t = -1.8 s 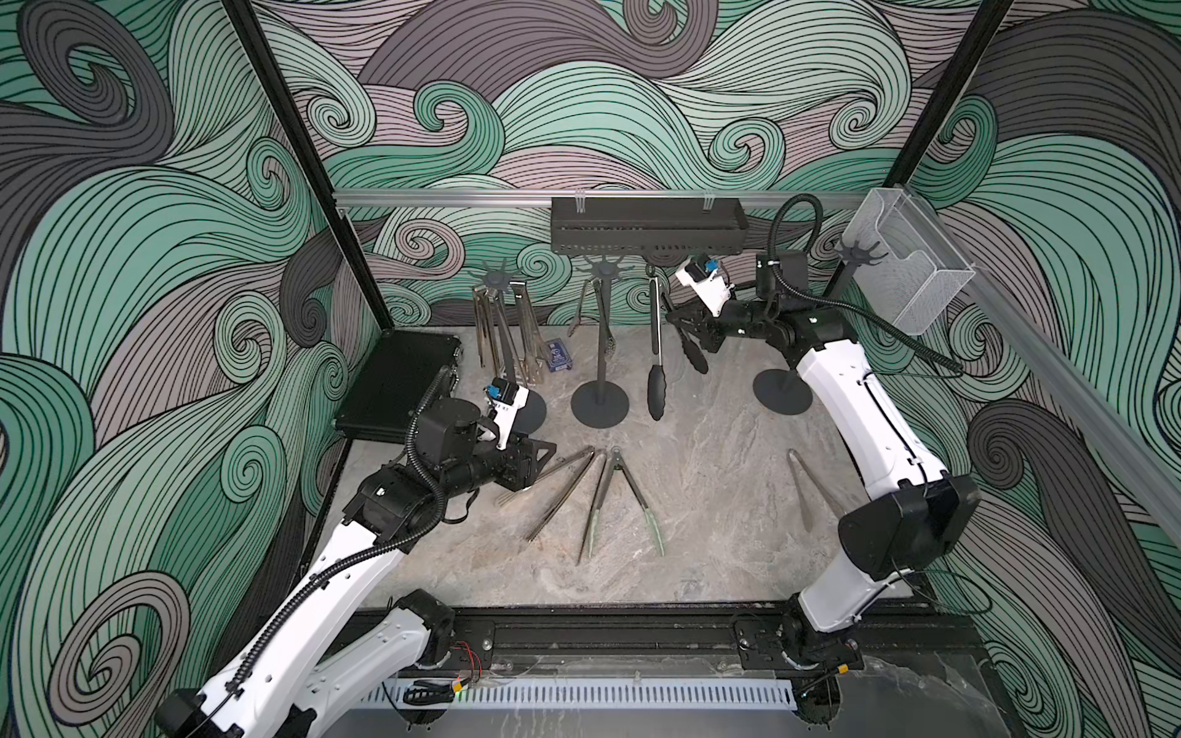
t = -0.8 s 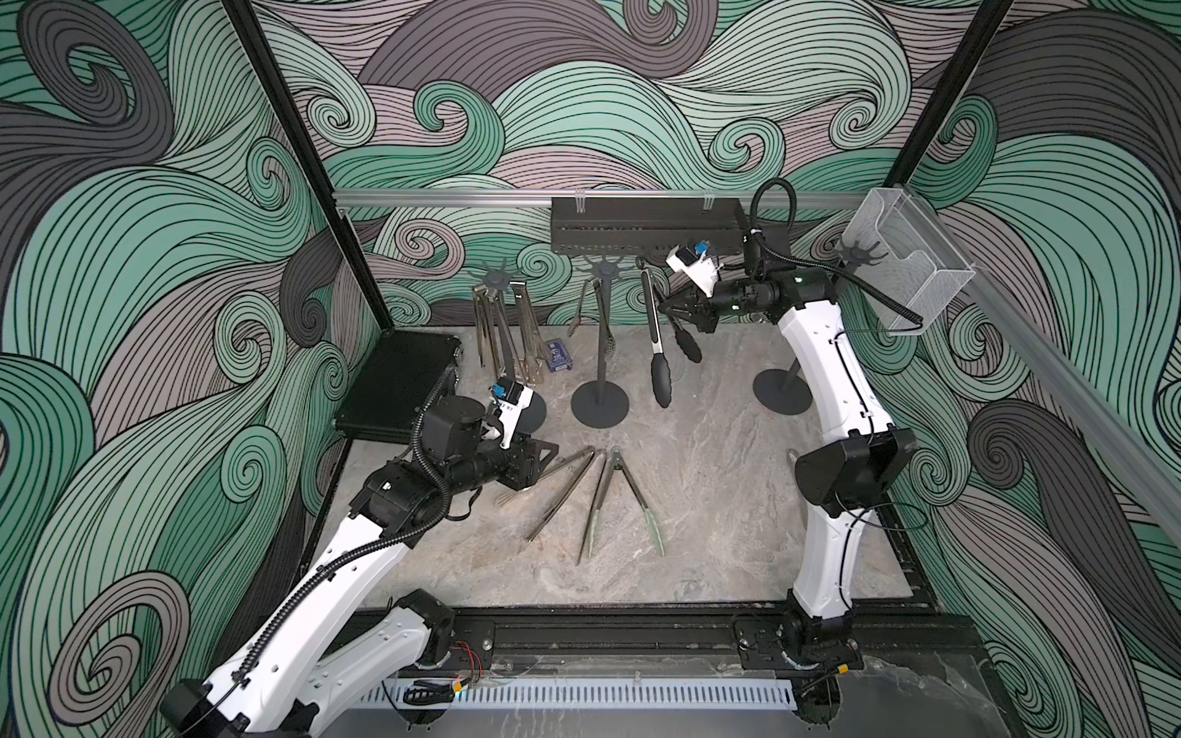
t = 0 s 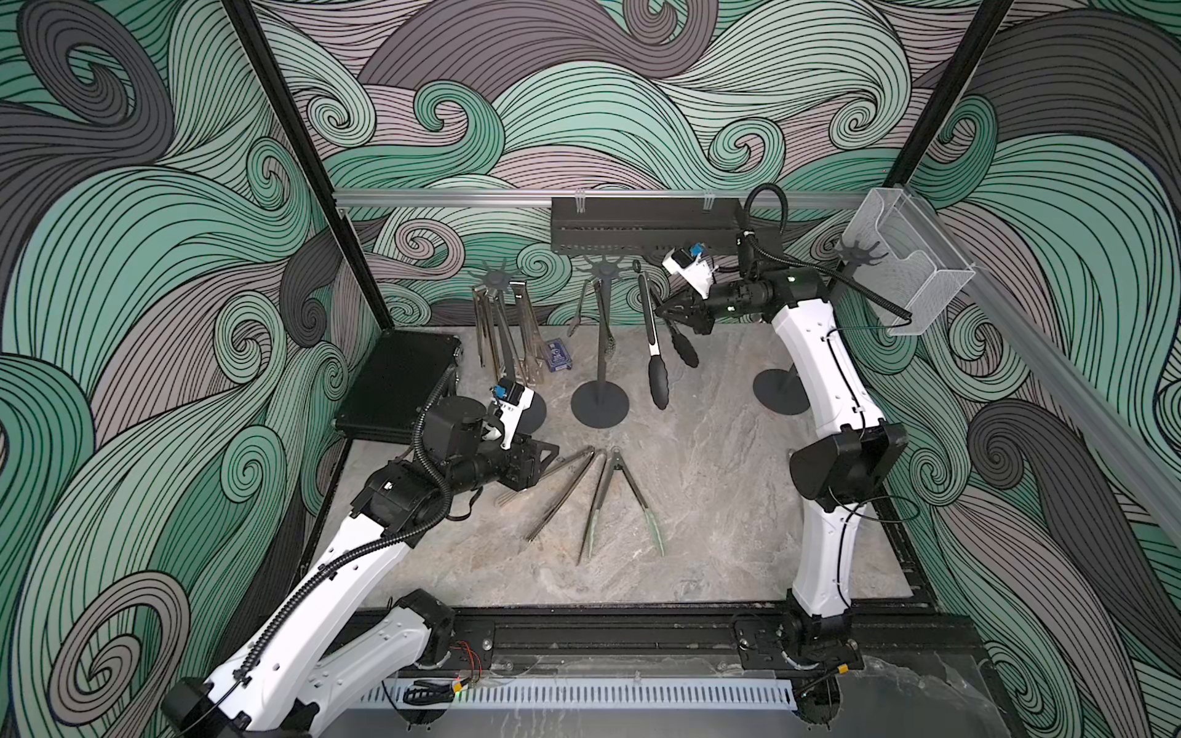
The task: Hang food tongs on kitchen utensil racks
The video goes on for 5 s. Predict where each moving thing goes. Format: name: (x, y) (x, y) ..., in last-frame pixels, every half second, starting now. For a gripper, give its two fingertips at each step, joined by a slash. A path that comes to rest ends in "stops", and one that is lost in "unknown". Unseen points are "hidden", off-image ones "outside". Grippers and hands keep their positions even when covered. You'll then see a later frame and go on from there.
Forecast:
black-tipped tongs: (661, 334) (650, 339) (638, 340) (622, 336) stops
beige-tipped steel tongs: (544, 472) (544, 472) (544, 472) (544, 472) (544, 472) (544, 472) (544, 472) (550, 470) (557, 464) (557, 456) (589, 401)
robot's left gripper: (532, 439)/(557, 450) (533, 440)/(558, 451) (533, 442)/(558, 453) (533, 448)/(558, 458) (531, 464)/(554, 471) (528, 471)/(551, 478) (537, 472)/(556, 479) (546, 472)/(551, 474) (545, 480)/(547, 482) (546, 441)/(549, 442) (575, 388)/(578, 390)
robot's right gripper: (658, 311)/(660, 308) (646, 316)/(647, 313) (639, 320)/(640, 317) (637, 343)/(641, 335) (645, 354)/(650, 346) (678, 385)/(689, 374) (688, 389)/(701, 380) (686, 392)/(700, 384) (689, 391)/(703, 383) (695, 389)/(710, 382) (701, 387)/(717, 382)

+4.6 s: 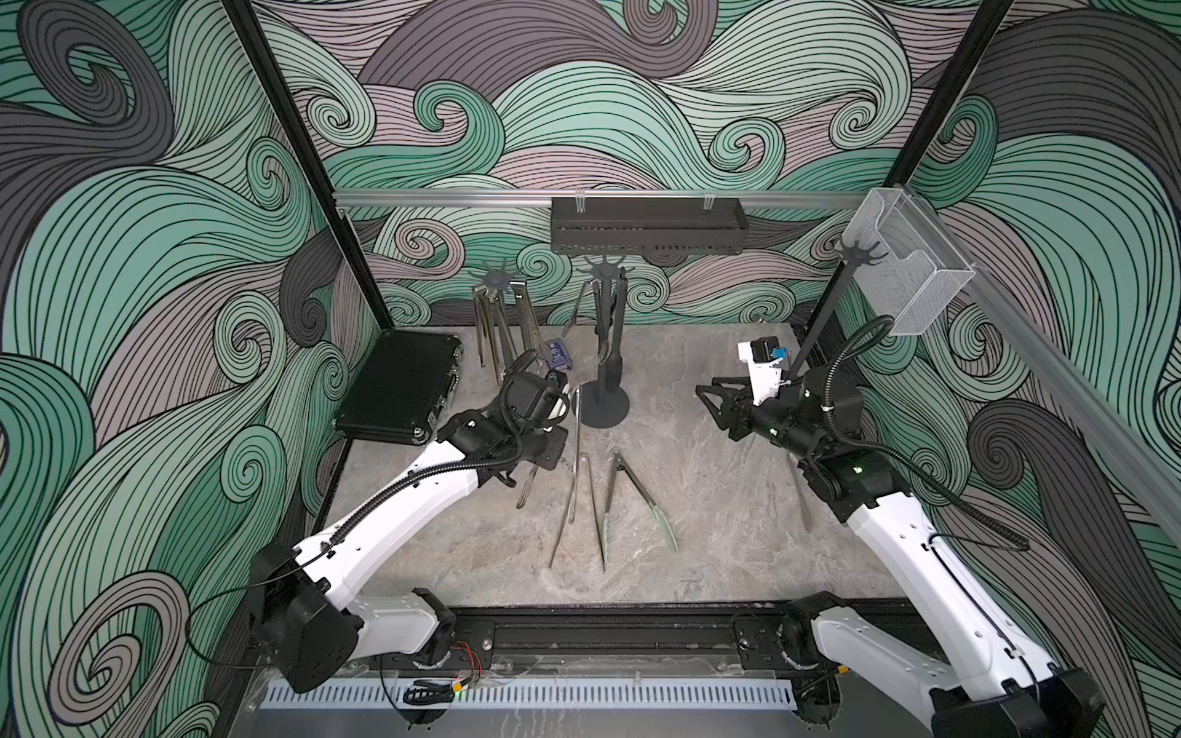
beige-tipped steel tongs: (559, 448) (596, 389) (613, 356) (607, 345) stops
robot's left gripper: (549, 436)/(552, 437) (580, 371)/(584, 372) (598, 341)/(602, 342) (591, 334)/(595, 335) (577, 328)/(581, 328) (581, 326)/(585, 326) (585, 323)/(588, 324) (592, 331)/(595, 331) stops

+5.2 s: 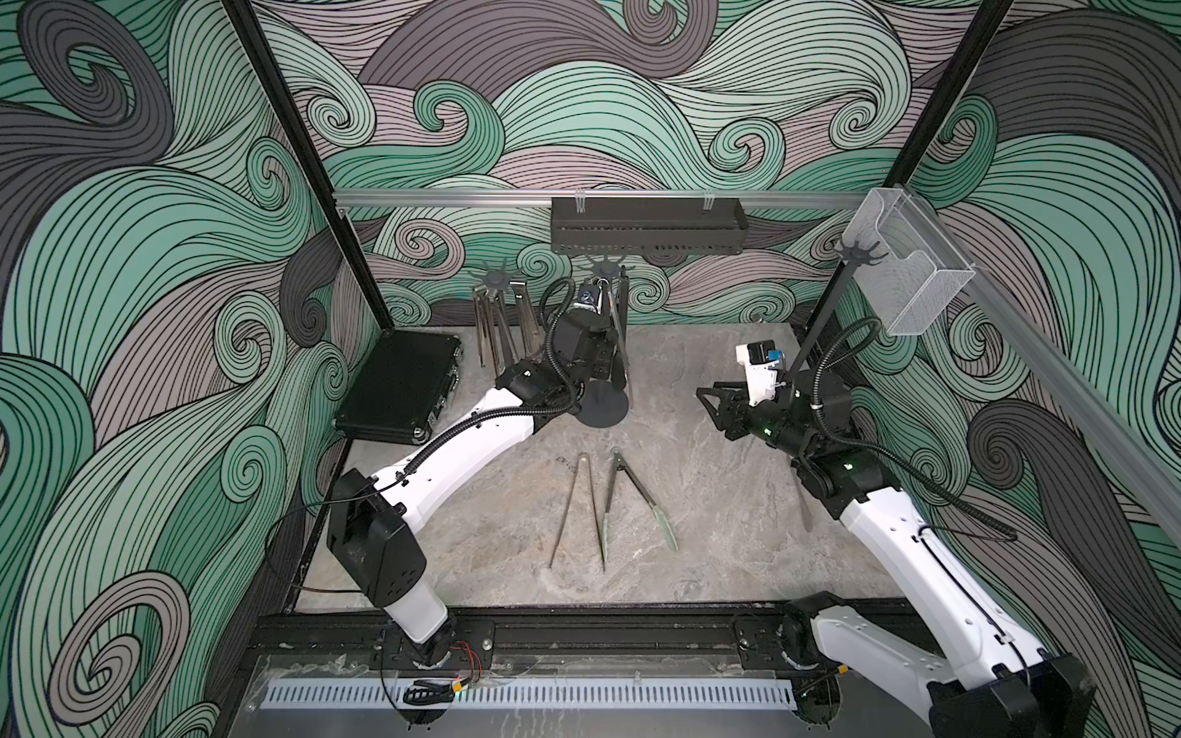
robot's left gripper: (588, 335)/(592, 335) (589, 336)/(594, 336) (584, 353)/(593, 355) (570, 348)/(601, 354) (540, 361)/(582, 371) (489, 413)/(528, 415) (500, 415)/(535, 417) stops
robot's right gripper: (697, 391)/(712, 386) (697, 391)/(712, 386) (697, 391)/(712, 386) (698, 389)/(720, 384) (758, 369)/(804, 376) (815, 349)/(861, 361) (816, 314)/(859, 323) (803, 301)/(844, 305) (811, 300)/(851, 305) (824, 296)/(836, 298) (812, 302)/(821, 303)

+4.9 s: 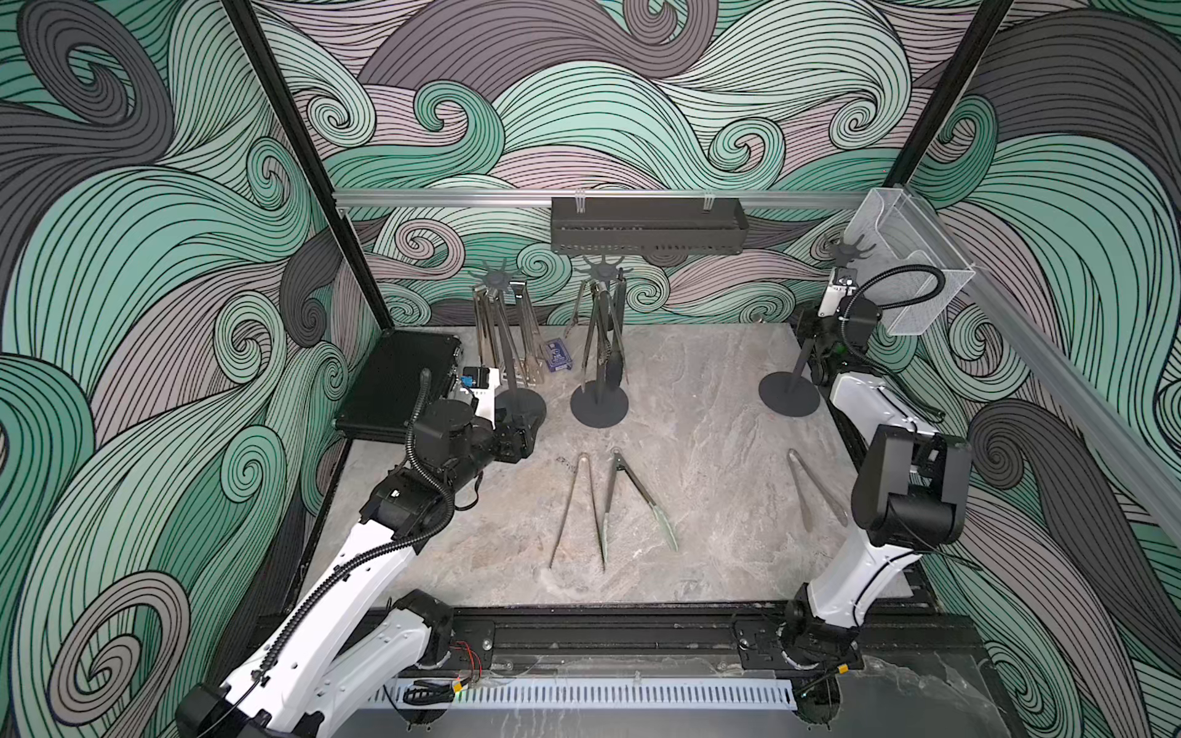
dark grey utensil rack: (812, 334) (744, 341) (704, 354) (696, 359) (692, 360) stops
robot's left gripper: (506, 410)/(539, 413) (499, 418)/(532, 421) (496, 426)/(529, 428) (497, 428)/(530, 431) (498, 430)/(530, 432) (499, 431)/(531, 434) (506, 441)/(536, 444) (512, 465)/(541, 466) (536, 498)/(561, 499) (548, 515)/(568, 520) (557, 515)/(570, 518)
robot's right gripper: (817, 298)/(827, 299) (753, 310)/(762, 309) (688, 326)/(696, 324) (688, 326)/(696, 324) (690, 327)/(698, 325) (682, 329)/(690, 327) (677, 324)/(716, 317) (715, 358)/(761, 351) (754, 406)/(804, 411) (755, 423)/(804, 430) (754, 425)/(804, 431)

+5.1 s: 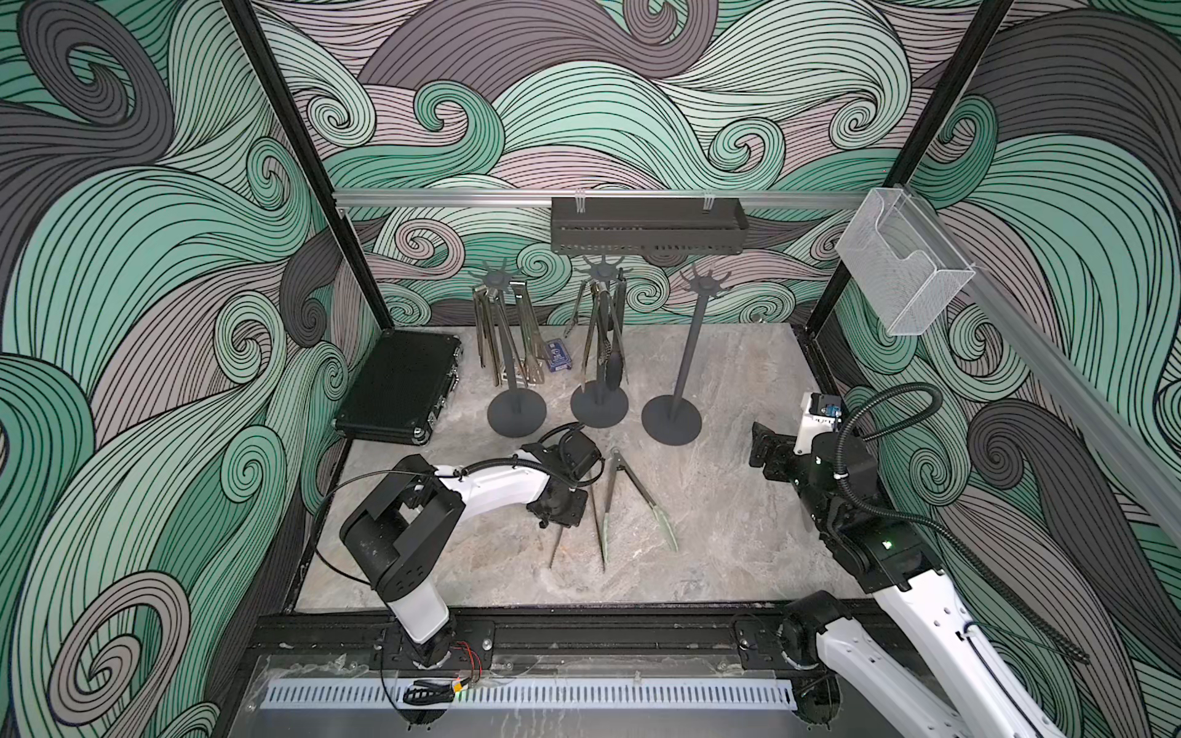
long plain steel tongs: (579, 511) (578, 511) (574, 497) (607, 461) (661, 351) (666, 339) stops
robot's left gripper: (558, 514)/(570, 517) (562, 515)/(564, 516) (550, 502)/(552, 503) (590, 456)/(592, 457) (641, 353)/(643, 355) (642, 344)/(643, 345) stops

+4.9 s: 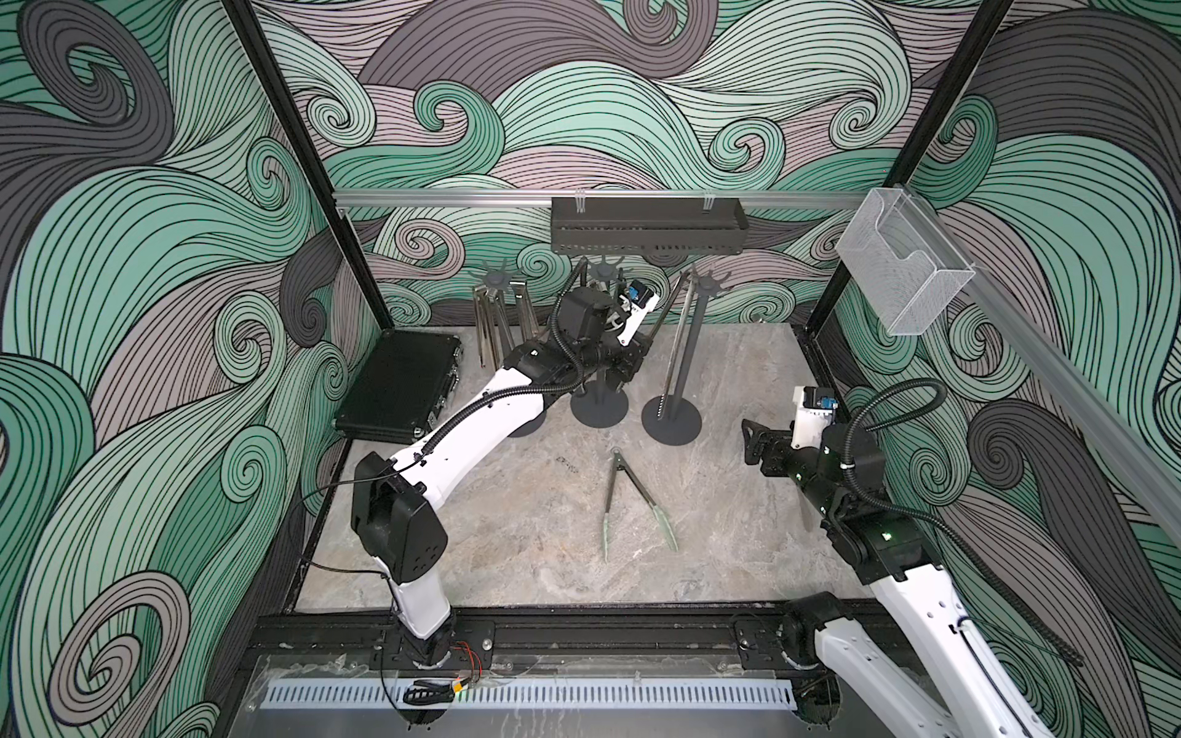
short grey-tipped tongs: hidden hidden hidden hidden (810, 489) (810, 489) (810, 489) (810, 489) (802, 488) (793, 487) (777, 409)
robot's left gripper: (648, 340)/(649, 341) (650, 346)/(652, 347) (649, 352)/(652, 355) (647, 353)/(656, 360) (646, 357)/(659, 367) (608, 372)/(625, 385) (586, 416)/(604, 428) (585, 415)/(603, 427) (584, 415)/(602, 427) (582, 418)/(600, 429) (560, 448)/(577, 456)
robot's right gripper: (744, 422)/(789, 424) (744, 420)/(789, 422) (744, 419)/(789, 422) (745, 419)/(789, 422) (749, 420)/(794, 426) (785, 452)/(832, 471) (785, 488)/(825, 505) (778, 483)/(810, 495) (778, 485)/(789, 490) (779, 487)/(781, 487) (761, 408)/(763, 408)

